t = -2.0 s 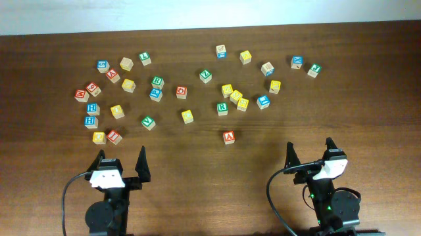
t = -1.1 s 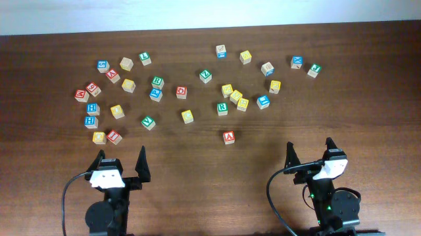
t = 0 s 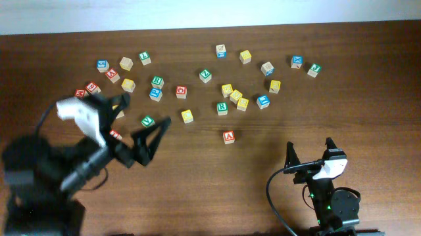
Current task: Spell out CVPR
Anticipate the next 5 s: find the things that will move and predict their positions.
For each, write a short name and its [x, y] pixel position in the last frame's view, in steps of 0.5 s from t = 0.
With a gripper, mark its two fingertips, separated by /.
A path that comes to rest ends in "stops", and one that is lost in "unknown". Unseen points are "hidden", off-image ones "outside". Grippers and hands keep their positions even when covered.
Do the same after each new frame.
yellow C block: [187, 117] [187, 117] [187, 117] [187, 117] hidden hidden hidden hidden hidden [183, 159] [183, 159]
robot's left gripper: [128, 97]/[162, 113] [163, 123]/[194, 116] [180, 116]/[195, 112] [184, 120]/[190, 118] [163, 118]/[170, 117] [178, 164]/[186, 163] [176, 159]/[183, 159] [177, 161]/[184, 160] [178, 160]/[187, 159] [158, 123]/[181, 119] [138, 126]/[158, 107]

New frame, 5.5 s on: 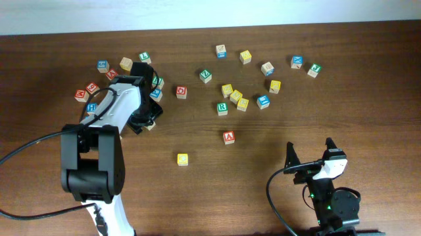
green V block: [149, 123] [149, 123] [146, 121] hidden hidden hidden [200, 158] stops
robot's left gripper: [141, 131]/[154, 119] [144, 128]/[151, 122] [143, 130]/[148, 126] [214, 140]/[221, 138] [209, 155]/[217, 155] [201, 157]/[208, 157] [197, 159]/[204, 159] [194, 159]/[207, 159] [194, 161]/[205, 161] [168, 121]/[185, 118] [147, 90]/[166, 77]

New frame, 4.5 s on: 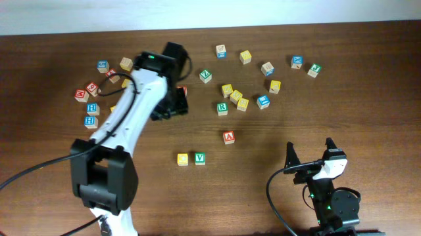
blue P block: hidden [156, 95] [157, 96] [157, 93] [160, 83] hidden hidden hidden hidden [215, 158] [215, 158]
robot's left gripper: [165, 119]/[182, 116] [148, 90]/[166, 78] [150, 99]/[161, 92] [154, 97]/[157, 95] [170, 92]/[174, 89] [224, 164]/[229, 164] [217, 155]/[221, 155] [215, 156]/[220, 156] [213, 158]/[220, 157] [211, 155]/[220, 155] [216, 138]/[230, 138]

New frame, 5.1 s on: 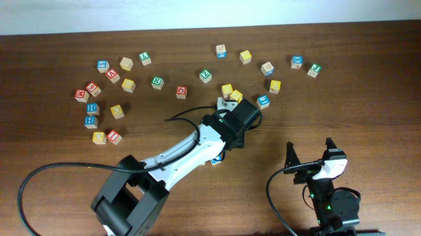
robot's left gripper: [217, 135]/[235, 135] [226, 139]/[237, 139] [220, 126]/[227, 125] [143, 114]/[150, 110] [128, 103]/[144, 94] [134, 72]/[157, 73] [148, 78]/[165, 80] [154, 82]/[163, 84] [158, 84]/[162, 85] [191, 117]/[196, 116] [231, 153]/[236, 153]

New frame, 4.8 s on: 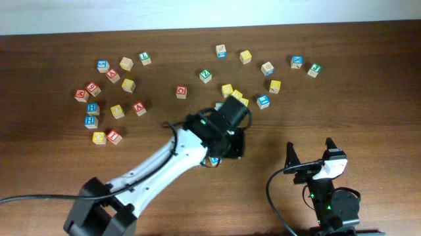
robot's left gripper: [231, 149]/[236, 149] [233, 157]/[238, 157] [229, 154]/[237, 154] [221, 148]/[231, 146] [144, 159]/[176, 150] [154, 172]/[184, 164] [156, 177]/[189, 168] [155, 171]/[188, 161] [164, 163]/[174, 160] [162, 156]/[162, 156] [168, 163]/[168, 163]
robot's right gripper: [290, 143]/[323, 141] [290, 143]/[323, 141] [290, 143]/[323, 141] [290, 143]/[323, 141] [290, 143]/[323, 141] [261, 166]/[279, 148] [284, 181]/[302, 145] [255, 125]/[280, 122] [260, 131]/[272, 132] [253, 134]/[254, 134] [246, 144]/[246, 144]

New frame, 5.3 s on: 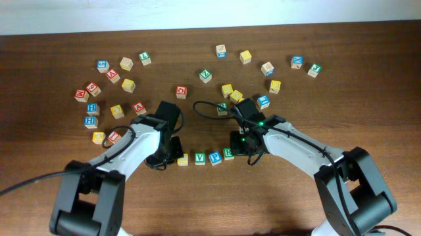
green R block: [229, 153] [226, 155] [223, 156] stops
robot's left gripper: [170, 162]/[170, 162] [179, 164]/[179, 164] [181, 161]/[181, 161] [183, 162]/[183, 162] [183, 160]/[183, 160] [178, 146]/[178, 146] [192, 142]/[192, 142] [191, 146]/[191, 146] [188, 149]/[188, 149] stops
robot's right gripper: [238, 148]/[238, 148] [229, 155]/[229, 155] [226, 157]/[227, 157] stops

